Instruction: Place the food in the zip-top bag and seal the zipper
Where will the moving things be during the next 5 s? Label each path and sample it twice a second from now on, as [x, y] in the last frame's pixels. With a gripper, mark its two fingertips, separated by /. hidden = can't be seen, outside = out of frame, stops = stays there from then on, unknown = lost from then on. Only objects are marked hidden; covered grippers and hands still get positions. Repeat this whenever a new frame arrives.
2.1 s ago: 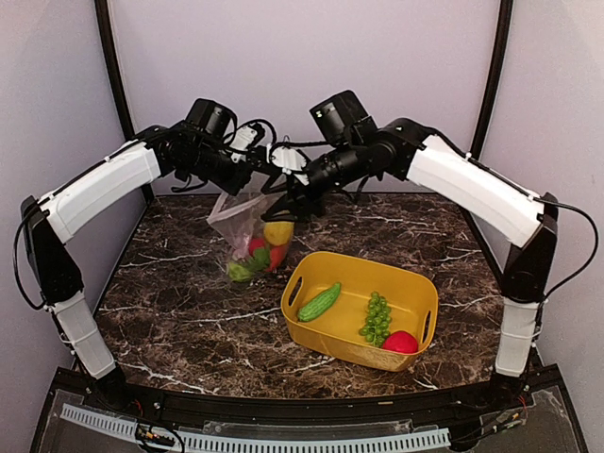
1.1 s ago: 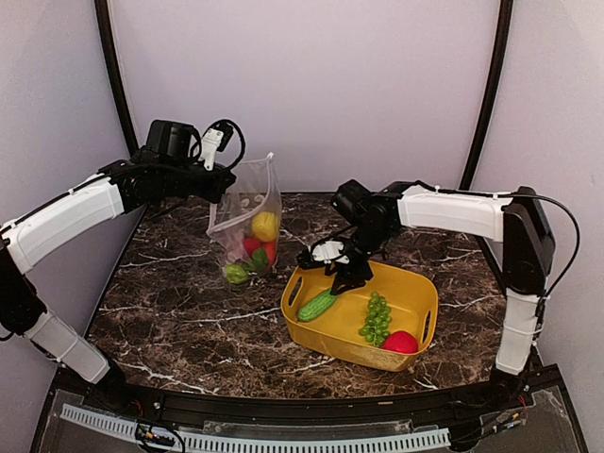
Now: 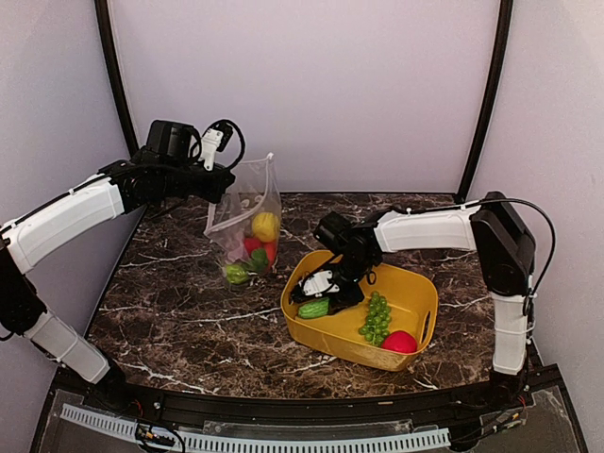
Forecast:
clear zip-top bag: [248, 222] [248, 222] [248, 224] [256, 233] [257, 229] [256, 228] [252, 228] [251, 230] [255, 233] stops
green cucumber: [322, 306] [327, 284] [295, 197] [252, 174] [252, 163] [267, 224] [270, 246] [272, 252] [277, 256] stops
orange carrot with leaves: [268, 254] [268, 254] [269, 256] [272, 257] [276, 253] [272, 257] [268, 260] [266, 265] [270, 267] stops
robot's left gripper: [232, 179]/[233, 179] [233, 179]/[234, 179] [239, 183]/[240, 183] [250, 181]/[251, 181] [249, 172]/[249, 172] [247, 171]/[247, 171] [239, 172]/[239, 172] [242, 184]/[243, 184] [242, 194]/[243, 194] stops
robot's right gripper: [331, 313]/[325, 298] [337, 291]/[332, 277] [302, 209]/[300, 193] [257, 186]/[257, 173] [255, 170]/[256, 160] [256, 186]/[261, 170] [292, 177]/[296, 153] [361, 269]/[359, 245] [398, 318]/[389, 297] [405, 339]/[392, 316] [407, 359]/[394, 338]

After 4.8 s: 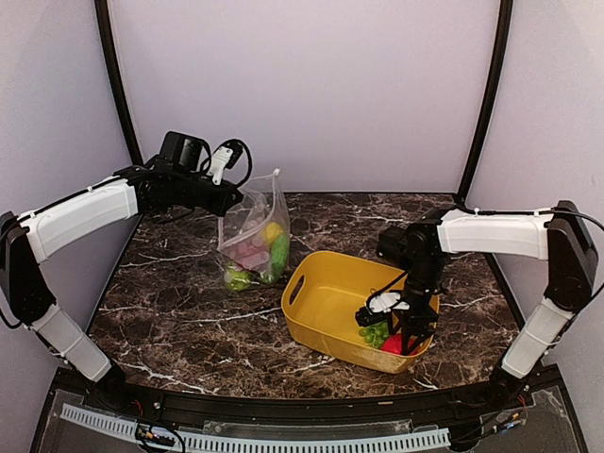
clear zip-top bag: [256, 234] [255, 234] [254, 234] [254, 234] [256, 235] [256, 237] [255, 238] [256, 235] [256, 236] [256, 237] [254, 249]
green cucumber: [278, 257] [278, 257] [277, 257] [277, 257] [278, 257] [278, 258] [275, 259] [275, 260] [272, 266] [271, 267] [269, 273]
red apple: [398, 347] [399, 349] [388, 319] [371, 281] [321, 204] [285, 185] [265, 179] [264, 212] [270, 247] [270, 252] [250, 262]
green grape bunch: [377, 325] [377, 327] [360, 319] stops
yellow lemon: [272, 235] [272, 235] [271, 235] [271, 235] [272, 236] [271, 236] [270, 236] [269, 237] [268, 237] [269, 239] [276, 253]
orange carrot with leaves: [271, 268] [271, 268] [270, 268] [270, 268] [271, 268] [270, 269] [268, 271] [268, 271] [268, 274] [267, 275] [265, 286]
light green fruit: [238, 278] [238, 278] [238, 278] [238, 278] [238, 278] [237, 278] [235, 278] [235, 278] [235, 278] [234, 278] [231, 291]
robot's right gripper: [406, 354]/[394, 335] [404, 355]/[395, 339] [393, 322]/[388, 304] [376, 284]/[373, 266] [329, 207]/[328, 189] [285, 183]/[284, 168] [274, 183]/[273, 170] [272, 202]/[276, 184] [270, 213]/[270, 192] [258, 250]/[255, 231] [235, 216]/[234, 215]

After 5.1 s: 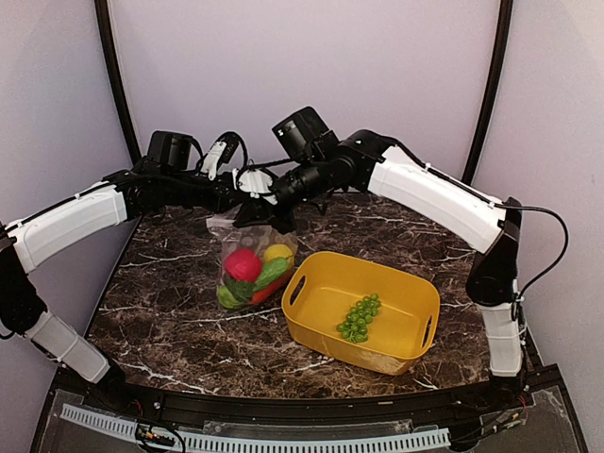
green grape bunch: [359, 319] [359, 319] [359, 319] [358, 319] [357, 319] [361, 303] [361, 298] [361, 298] [359, 294] [338, 253] [314, 173]
robot's right gripper: [236, 226]/[236, 225] [248, 227]/[246, 203] [334, 243]/[331, 221] [381, 330]/[368, 296] [354, 350]/[337, 317] [337, 294]/[334, 280] [342, 288]/[341, 271] [352, 303]/[353, 286] [349, 297]/[349, 294] [344, 241]/[345, 238] [321, 149]/[322, 146]

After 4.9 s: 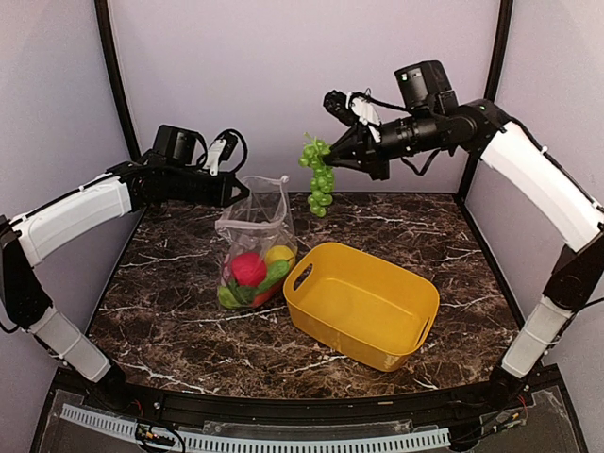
clear zip-top bag: [257, 243] [257, 244] [257, 245] [255, 245] [253, 245] [253, 244] [254, 245] [256, 248] [263, 257] [267, 262] [266, 262]
green cucumber: [270, 277] [270, 277] [270, 277] [270, 281] [270, 282] [270, 282] [272, 284] [274, 287] [276, 293] [280, 298] [280, 298]
red apple: [248, 269] [249, 271] [249, 272] [251, 275] [250, 275] [249, 275] [251, 276] [253, 278] [252, 291] [252, 297] [252, 297]
green grape bunch: [318, 176] [283, 152] [268, 178] [261, 229] [257, 241] [257, 241] [258, 242] [259, 244] [267, 255] [273, 261] [273, 261]
yellow plastic basket: [361, 306] [361, 306] [361, 306] [361, 306] [361, 306] [361, 306] [381, 281] [386, 277] stops
yellow lemon: [279, 259] [279, 260] [279, 260] [279, 260] [279, 260] [278, 260] [280, 261] [281, 262] [288, 271] [293, 278] [293, 278]
orange carrot with leaves: [265, 292] [265, 293] [265, 293] [265, 295] [265, 296] [264, 296] [266, 297] [267, 299] [271, 303] [275, 306] [275, 306]
small red fruit: [238, 269] [239, 270] [239, 270] [238, 271] [237, 271] [237, 271] [238, 272] [239, 273] [247, 281] [254, 283] [254, 283]
robot's left gripper: [247, 193]/[248, 193] [247, 195]/[248, 195] [247, 194]/[247, 194] [246, 194]/[247, 194] [244, 192]/[245, 192] [243, 193]/[244, 193] [244, 195]/[245, 195] [246, 200]/[247, 200] [265, 210]/[266, 210] [275, 222]/[275, 222] [274, 222]/[275, 222]
robot's right gripper: [325, 161]/[325, 158] [288, 136]/[288, 134] [266, 163]/[266, 161] [266, 191]/[269, 168] [322, 202]/[326, 167] [378, 269]/[391, 243] [398, 255]/[415, 242] [393, 219]/[411, 200] [356, 203]/[357, 184] [325, 226]/[321, 206] [320, 232]/[318, 221]

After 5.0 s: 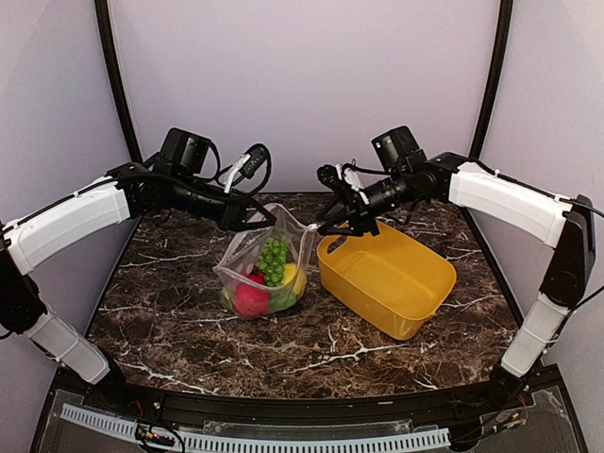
clear zip-top bag: [266, 262] [266, 263] [266, 263] [265, 262] [271, 264] [280, 267] [285, 269] [286, 268] [286, 269] [289, 269] [299, 268]
green cucumber: [280, 298] [280, 298] [280, 298] [278, 295] [281, 302] [287, 305] [290, 307] [294, 308] [294, 309] [295, 308] [302, 306]
red apple: [252, 297] [252, 298] [252, 298] [248, 295] [251, 288] [258, 286] [261, 285] [266, 287] [266, 289] [267, 287] [274, 284]
green grape bunch: [273, 261] [274, 263] [274, 263] [272, 257] [288, 266] [299, 270] [302, 272] [304, 271] [305, 272] [306, 272] [310, 273]
yellow lemon: [293, 278] [293, 278] [293, 278] [293, 276] [307, 287] [321, 294] [325, 298] [328, 297] [328, 297] [329, 297] [333, 295]
orange carrot with leaves: [275, 306] [275, 307] [275, 307] [275, 304] [286, 311] [300, 316] [304, 319] [307, 319] stops
small red fruit: [254, 283] [254, 284] [254, 284] [253, 278] [261, 277] [271, 277] [275, 277] [278, 278] [279, 278] stops
light green fruit: [234, 298] [234, 298] [234, 298] [238, 297] [253, 303] [264, 305] [266, 306] [269, 307] [270, 307] [270, 307] [274, 311]
robot's left gripper: [274, 222]/[275, 222] [274, 222]/[275, 222] [274, 222]/[275, 222] [266, 217]/[274, 224] [284, 172]/[298, 202] [310, 192]/[322, 222] [321, 202]/[325, 216] [328, 211]/[329, 215] [329, 212]/[330, 216] [329, 212]/[330, 216] [304, 220]/[305, 223]
robot's right gripper: [320, 232]/[318, 221] [318, 243]/[315, 228] [316, 243]/[314, 236] [316, 237]/[316, 236] [322, 228]/[322, 228] [327, 226]/[327, 226] [331, 226]/[331, 225] [334, 226]/[334, 226] [333, 227]/[333, 220] [335, 220]/[335, 219] [355, 214]/[355, 213]

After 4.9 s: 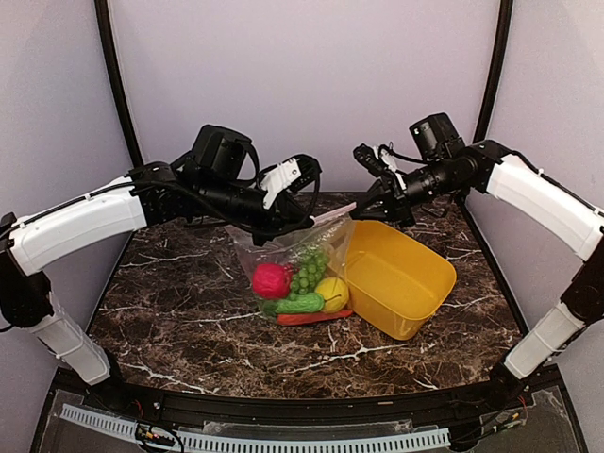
clear zip-top bag: [296, 267] [306, 272] stops
green cucumber: [298, 304] [315, 312] [317, 312] [317, 313] [319, 317] [320, 318] [319, 317] stops
red apple: [271, 281] [285, 293] [288, 293] [288, 293] [290, 296] [292, 297] [292, 293] stops
green grape bunch: [309, 271] [317, 279] stops
yellow lemon: [331, 294] [341, 297] stops
orange carrot with leaves: [309, 316] [317, 326] stops
light green fruit: [273, 307] [279, 324] stops
robot's left gripper: [308, 219]/[309, 223] [269, 230]/[271, 233] [245, 239]/[247, 242] [240, 240]/[242, 243] [241, 245]/[242, 248] [248, 246]/[250, 249] [236, 239]/[241, 248] [235, 244]/[246, 261] [238, 237]/[243, 244] [242, 233]/[247, 240] [246, 234]/[251, 241]
robot's right gripper: [354, 214]/[353, 214] [367, 211]/[367, 210] [369, 211]/[369, 211] [370, 212]/[370, 211] [375, 225]/[373, 205] [349, 224]/[348, 223] stops

